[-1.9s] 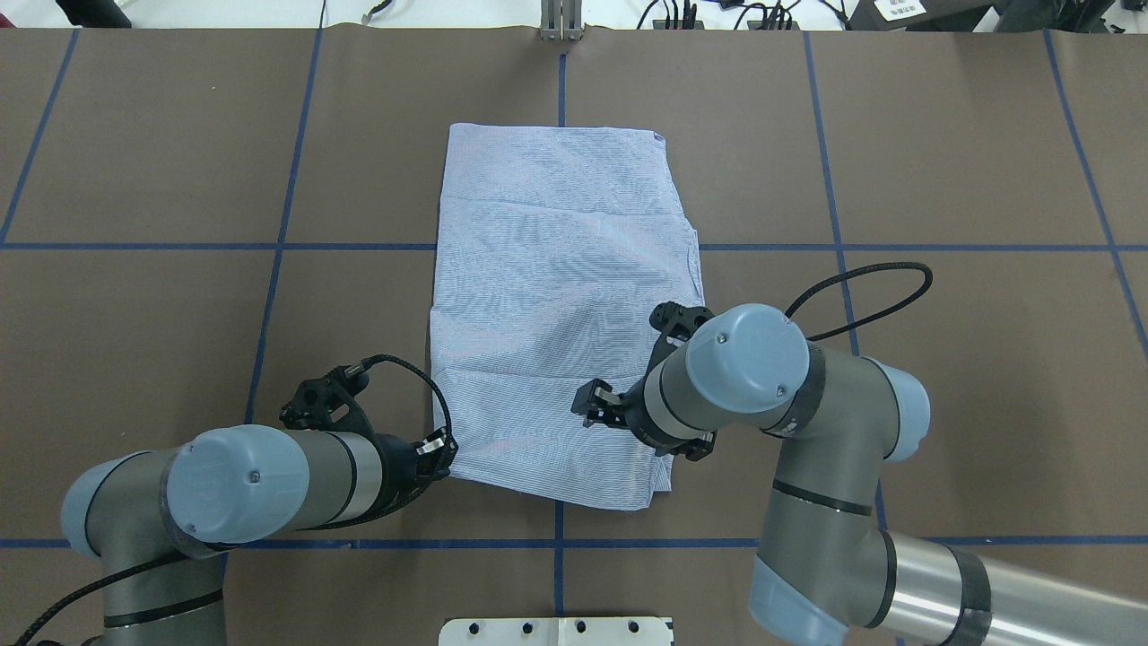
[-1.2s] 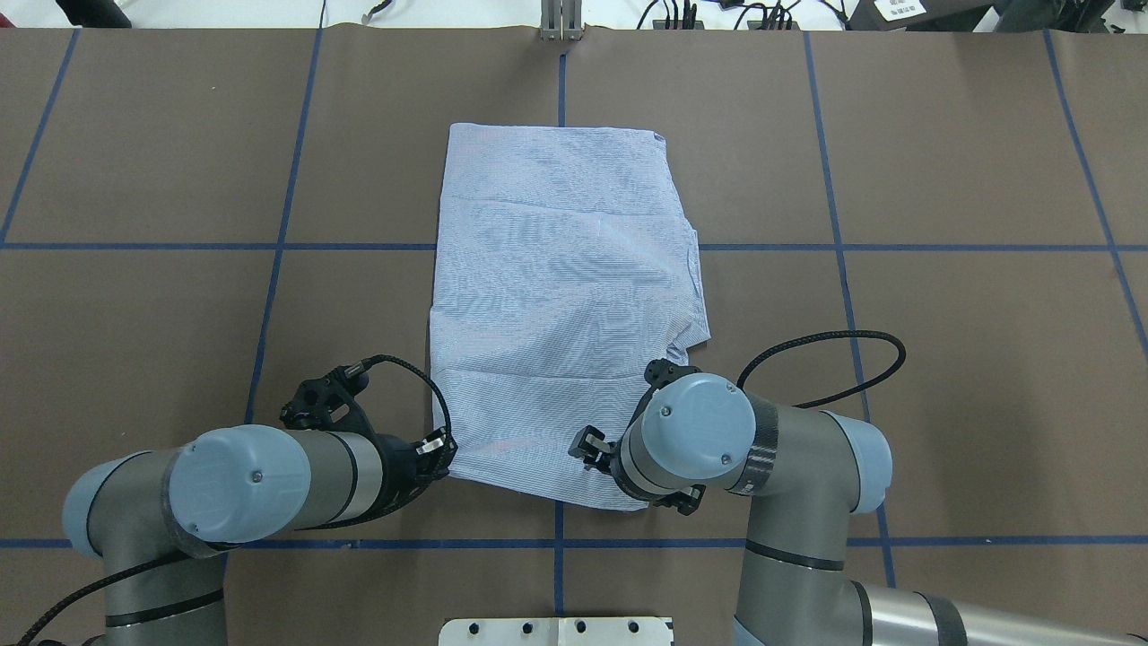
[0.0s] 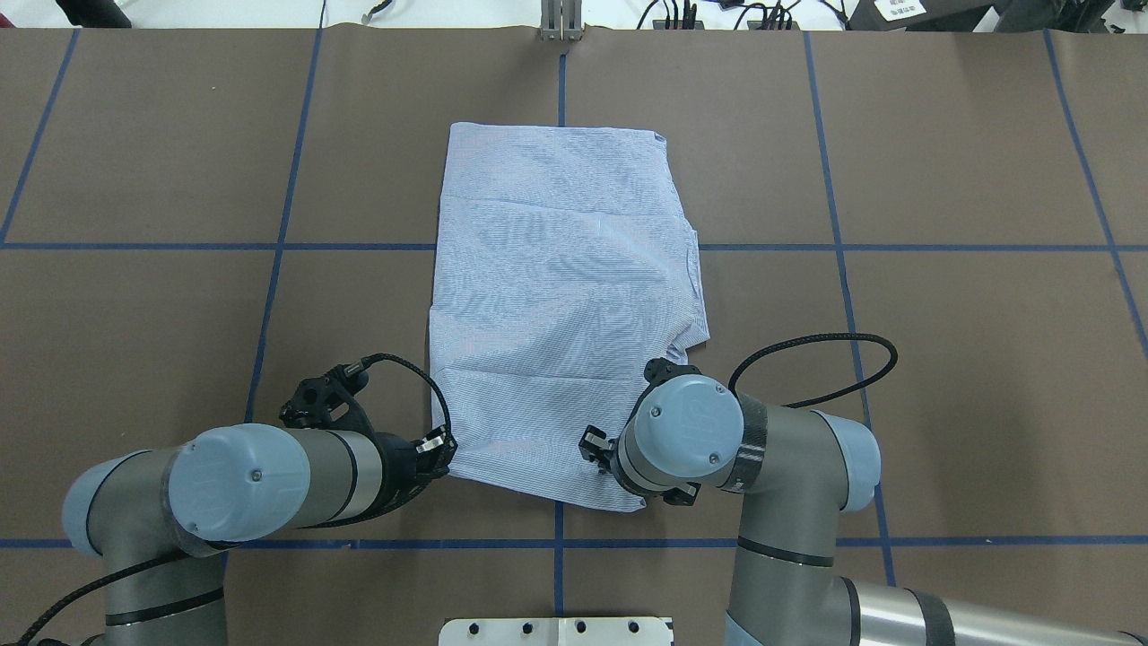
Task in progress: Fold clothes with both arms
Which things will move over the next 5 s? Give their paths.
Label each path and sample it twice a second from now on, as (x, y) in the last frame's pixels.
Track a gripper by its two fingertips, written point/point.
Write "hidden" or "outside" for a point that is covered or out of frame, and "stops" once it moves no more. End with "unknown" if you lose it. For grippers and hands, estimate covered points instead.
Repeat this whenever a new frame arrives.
light blue striped shirt: (560, 316) (560, 316) (562, 320) (571, 367) (574, 400) (576, 391) (578, 361) (581, 330) (580, 320) stops
robot's left gripper: (441, 466)/(443, 465) (440, 464)/(442, 463) (448, 469)/(449, 468) (446, 504)/(447, 503) (444, 556)/(446, 555) (458, 495)/(460, 494) (450, 333)/(452, 332) (467, 277)/(469, 276) (474, 262)/(475, 261) (473, 255)/(474, 254) (451, 234)/(467, 223)
robot's right gripper: (605, 466)/(644, 486) (616, 467)/(619, 469) (620, 475)/(623, 477) (643, 524)/(646, 526) (660, 554)/(664, 556) (665, 461)/(669, 463) (655, 324)/(658, 327) (642, 261)/(645, 264) (641, 250)/(644, 252) (633, 243)/(637, 246) (622, 216)/(660, 244)

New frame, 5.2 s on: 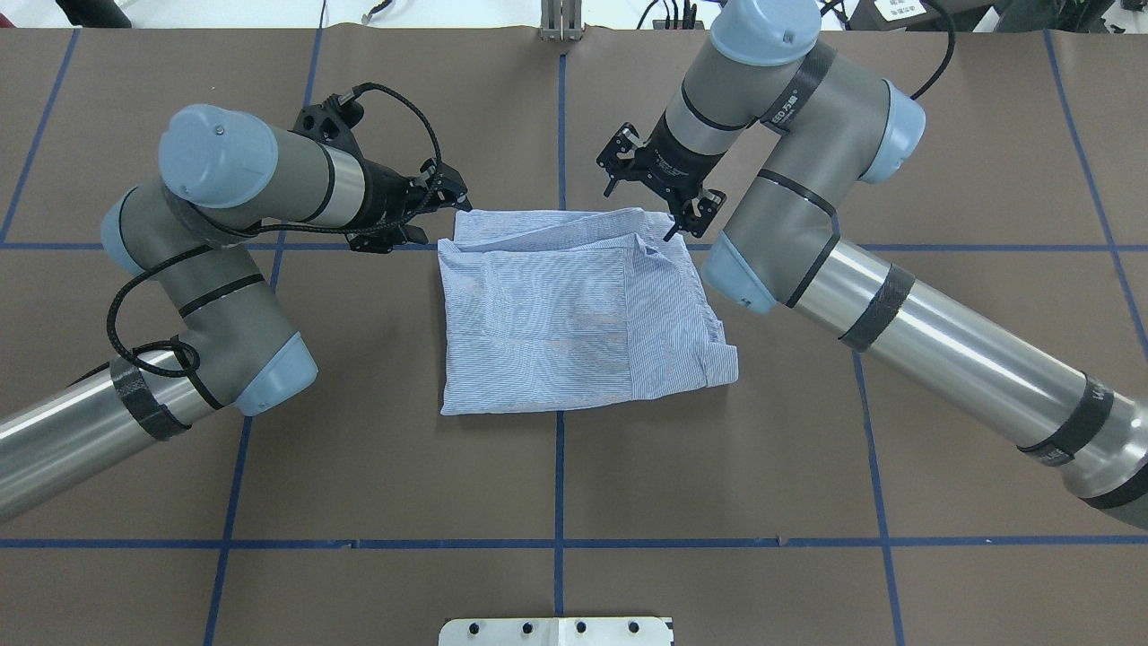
robot's left gripper: (430, 234)/(466, 207) (390, 219)/(441, 181) (279, 160)/(336, 135) (86, 94)/(152, 92) outside outside outside outside outside outside outside
robot's right gripper: (611, 196)/(665, 236) (609, 162)/(667, 202) (756, 110)/(825, 128) (970, 104)/(1043, 91) outside outside outside outside outside outside outside

